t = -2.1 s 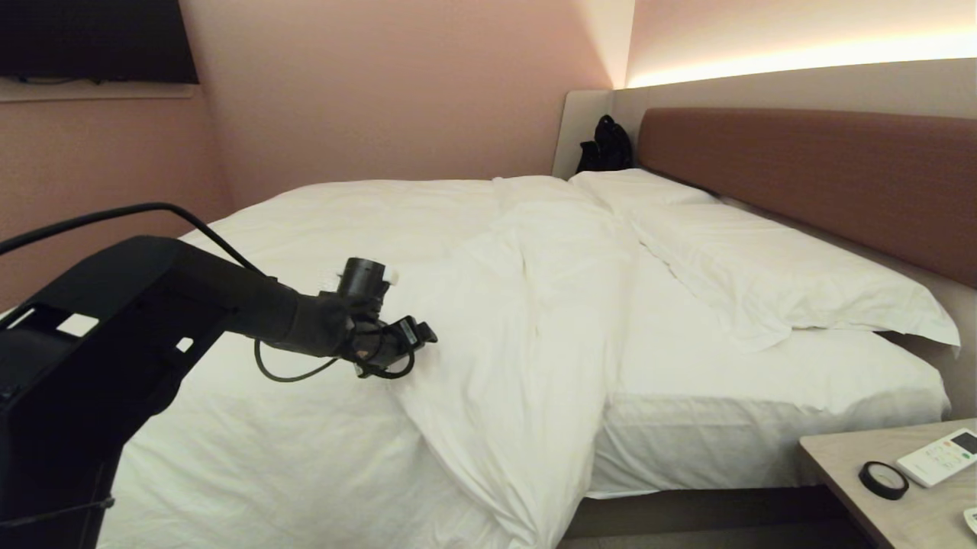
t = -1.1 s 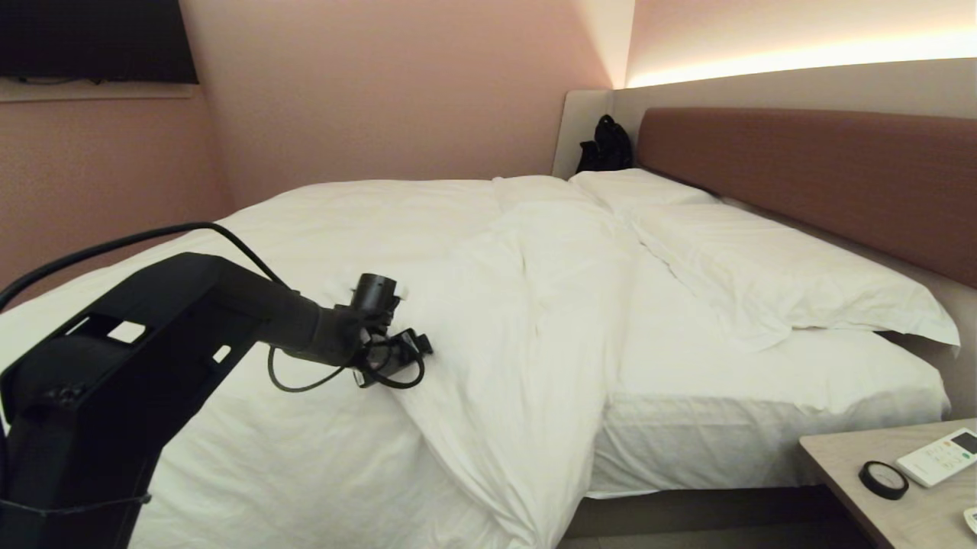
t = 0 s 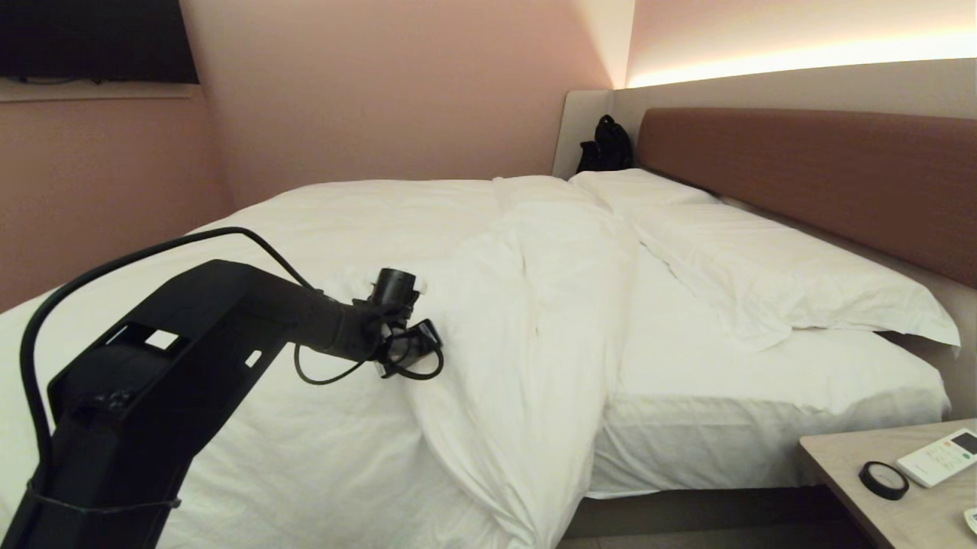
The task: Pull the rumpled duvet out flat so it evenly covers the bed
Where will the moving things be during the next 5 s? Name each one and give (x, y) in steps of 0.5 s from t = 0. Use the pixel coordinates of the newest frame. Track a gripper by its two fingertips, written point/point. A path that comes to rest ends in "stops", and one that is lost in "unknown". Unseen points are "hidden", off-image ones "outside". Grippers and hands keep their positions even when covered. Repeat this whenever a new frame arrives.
white duvet: (376, 354) (376, 354) (379, 355) (382, 356) (386, 358) (391, 361) (393, 363) (394, 363) stops
robot's left gripper: (419, 363)/(443, 349) (434, 357)/(437, 356) (480, 359)/(482, 357) (535, 385)/(538, 384) (579, 412)/(583, 411) (644, 471)/(649, 471) (651, 495)/(656, 495) (652, 487)/(670, 487) (624, 507)/(700, 513) outside (491, 502)/(590, 516)

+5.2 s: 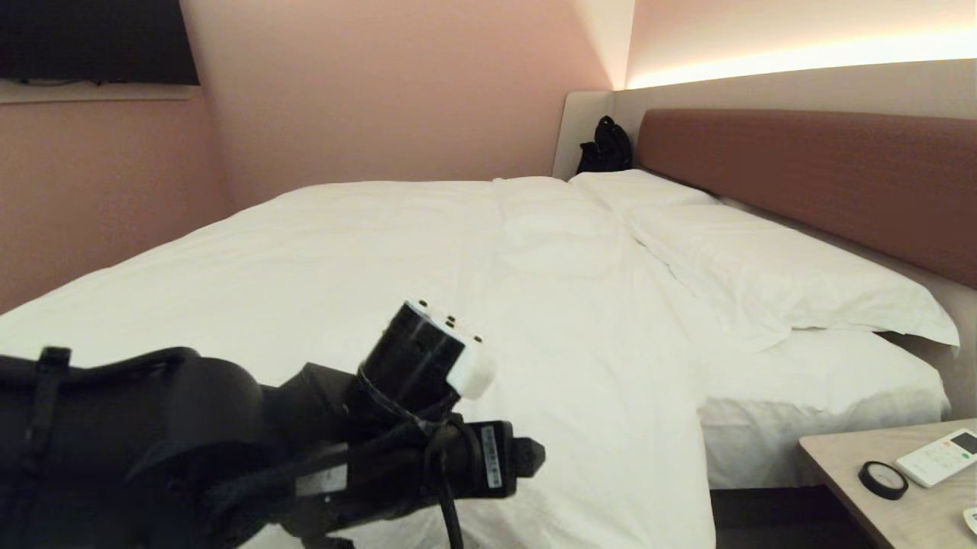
robot's left gripper: (456, 462)/(545, 458) (414, 423)/(497, 406) (395, 404)/(473, 385) (413, 417)/(487, 403) (439, 413)/(488, 405) (465, 443)/(467, 443) (459, 451)/(461, 452) (460, 480)/(461, 481) (462, 510)/(463, 512) (485, 505)/(487, 506) (495, 498)/(496, 499)

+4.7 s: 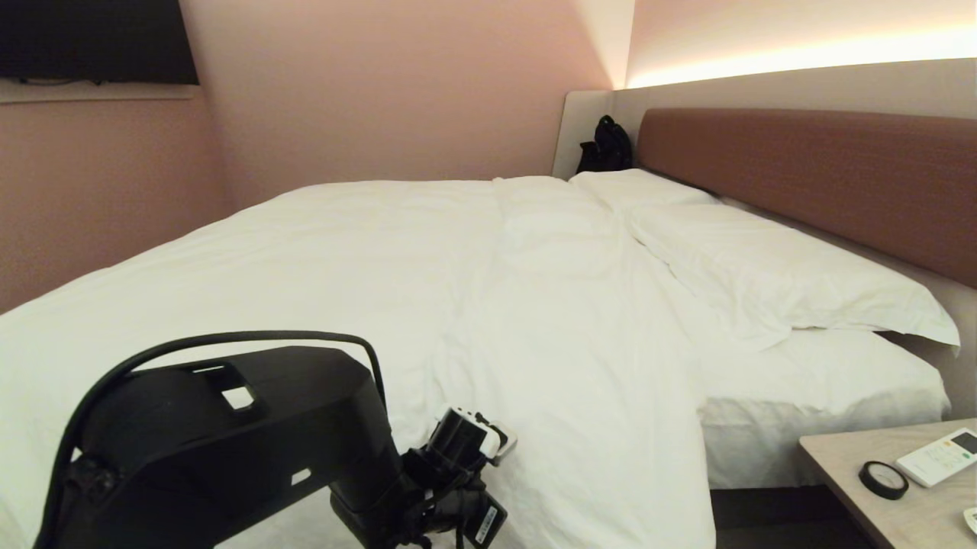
robot's left gripper: (490, 503)/(492, 504) (501, 491)/(502, 493) (510, 479)/(512, 480) (514, 448)/(516, 449) (498, 391)/(500, 391) (473, 367)/(499, 373) (469, 376)/(511, 392) (469, 375)/(516, 393) (469, 384)/(517, 402) (470, 386)/(518, 405) (482, 392)/(505, 401)

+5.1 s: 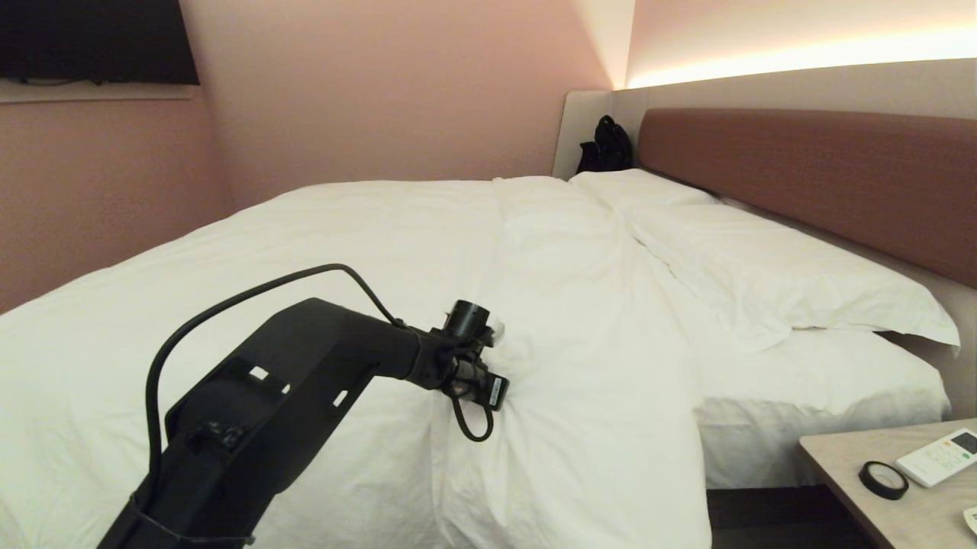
robot's left gripper: (485, 392)/(503, 400) (499, 398)/(501, 399) (507, 394)/(508, 394) (526, 398)/(528, 399) (534, 422)/(536, 423) (583, 479)/(585, 480) (606, 486)/(609, 487) (600, 458)/(602, 459) (564, 382)/(567, 383) (502, 331)/(504, 331) (397, 291)/(400, 291)

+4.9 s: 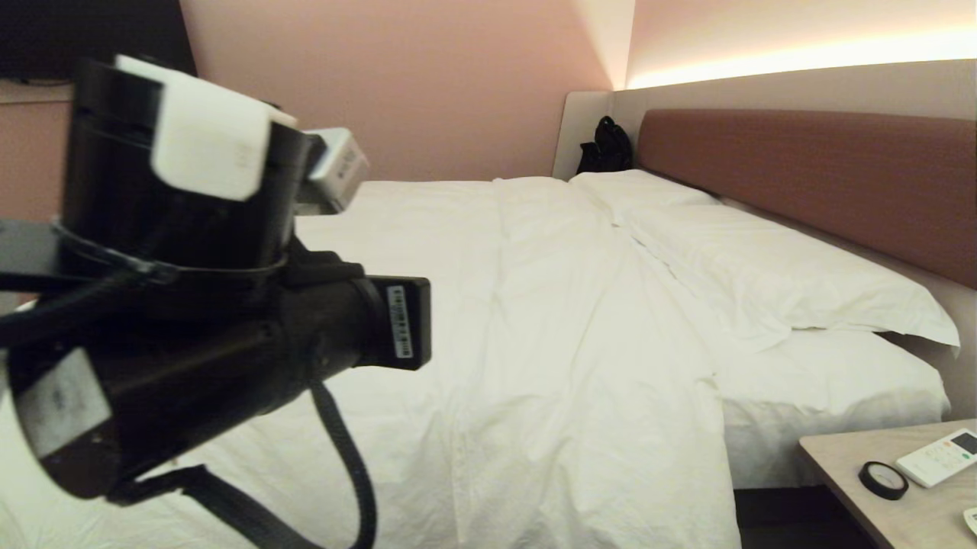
robot's left gripper: (417, 299)/(420, 299) (247, 242)/(251, 242) outside outside outside outside outside outside outside outside outside

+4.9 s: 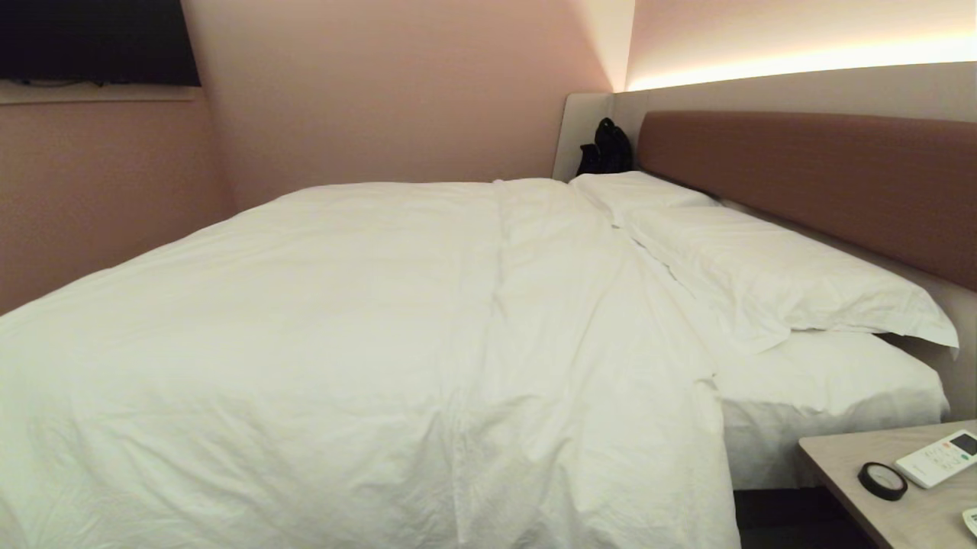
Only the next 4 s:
robot's right gripper: outside outside outside (717, 425)/(717, 425) outside (959, 485)/(959, 485) (797, 412)/(797, 412) (745, 378)/(745, 378) (716, 396)/(749, 404)

